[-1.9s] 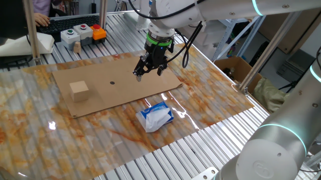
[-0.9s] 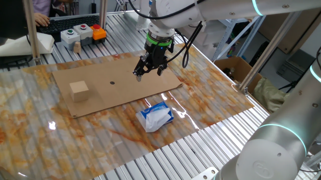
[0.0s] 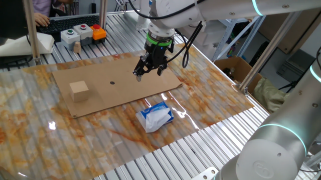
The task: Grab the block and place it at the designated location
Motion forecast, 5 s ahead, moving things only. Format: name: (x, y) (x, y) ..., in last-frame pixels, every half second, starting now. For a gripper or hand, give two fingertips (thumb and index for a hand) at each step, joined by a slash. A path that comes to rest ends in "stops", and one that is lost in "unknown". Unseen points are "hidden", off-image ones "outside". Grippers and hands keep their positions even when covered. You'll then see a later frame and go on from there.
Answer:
gripper: (138, 80)/(158, 75) (138, 80)/(158, 75) (140, 82)/(154, 79) (144, 82)/(150, 82) (145, 82)/(146, 82) (140, 80)/(140, 80) (130, 78)/(130, 78) (121, 74)/(121, 74) (115, 74)/(115, 74) stops

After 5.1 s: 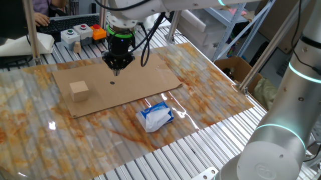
gripper: (116, 75)/(116, 75) (115, 75)/(115, 75) (115, 75)/(115, 75) (116, 75)/(116, 75) (116, 74)/(116, 74) (116, 75)/(116, 75) (116, 75)/(116, 75) (113, 75)/(113, 75) (106, 73)/(106, 73) (100, 70)/(100, 70) (91, 69)/(91, 69)

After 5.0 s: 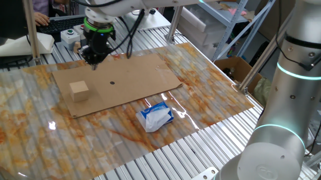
gripper: (92, 69)/(92, 69) (85, 68)/(85, 68) (82, 69)/(82, 69) (81, 72)/(81, 72) (81, 73)/(81, 73) (76, 77)/(87, 74) (72, 78)/(90, 74) stops

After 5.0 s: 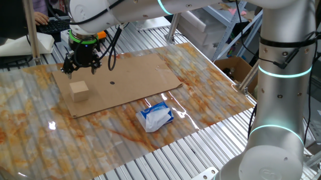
gripper: (72, 78)/(91, 74) (69, 77)/(93, 73) (69, 78)/(93, 74) (68, 81)/(92, 77) (68, 85)/(91, 81) (68, 87)/(91, 82) (68, 87)/(91, 82) (70, 88)/(89, 84) (69, 88)/(91, 82) (66, 88)/(89, 83) (66, 90)/(88, 85)

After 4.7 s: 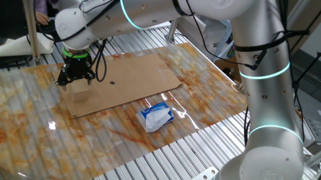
wooden block: (79, 91) (79, 91) (79, 91) (79, 91) (79, 91) (79, 92) (79, 92) (80, 89) (83, 86) (89, 83) (93, 81)
gripper: (66, 90)/(89, 85) (65, 90)/(88, 85) (65, 90)/(89, 85) (66, 91)/(89, 86) (66, 92)/(89, 88) (69, 94)/(86, 91) (71, 94)/(84, 91) (72, 92)/(85, 89) (75, 89)/(88, 85) (82, 86)/(94, 82) (86, 83)/(97, 79)

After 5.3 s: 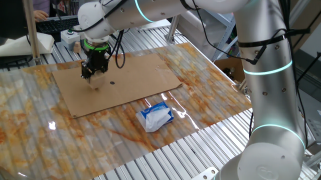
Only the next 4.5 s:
wooden block: (96, 80) (102, 78) (106, 78) (109, 76) (112, 75) (114, 75) (112, 78) stops
human hand: (45, 12)/(48, 16) (45, 12)/(48, 16) (45, 12)/(48, 16) (45, 12)/(48, 16) (44, 12)/(47, 16) (44, 12)/(47, 16) (44, 12)/(47, 16) (44, 12)/(47, 16) (50, 6)/(53, 10) (79, 3)/(83, 10)
gripper: (89, 82)/(100, 78) (95, 80)/(106, 77) (100, 81)/(110, 77) (102, 79)/(112, 75) (106, 78)/(115, 74) stops

